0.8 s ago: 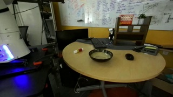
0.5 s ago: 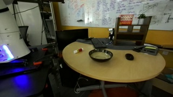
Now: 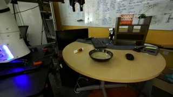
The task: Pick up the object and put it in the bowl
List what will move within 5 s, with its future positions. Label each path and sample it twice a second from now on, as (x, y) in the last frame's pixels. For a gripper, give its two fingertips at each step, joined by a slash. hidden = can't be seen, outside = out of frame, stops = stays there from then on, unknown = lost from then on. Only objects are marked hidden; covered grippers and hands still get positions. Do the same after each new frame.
red, yellow and white glue stick: (79, 51) (79, 51) (79, 51) (79, 51) (79, 51) (79, 51) (79, 51) (79, 51) (80, 51) (86, 47) (91, 46)
gripper: (82, 12)/(75, 12) (85, 28)/(79, 28) (88, 31)/(81, 31) (85, 34)/(79, 33) (81, 43)/(76, 41) (82, 49)/(77, 47) (81, 49)/(78, 48) (82, 50)/(79, 50) (83, 51)/(81, 50) (89, 47)/(87, 46) (98, 42)/(96, 43)

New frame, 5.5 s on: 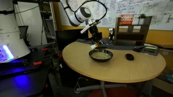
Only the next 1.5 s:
red, yellow and white glue stick: (97, 45) (98, 49) (99, 53) (100, 56)
gripper: (101, 44)/(99, 45) (101, 49)/(99, 50) (104, 46)/(100, 48) (98, 36)/(94, 40)

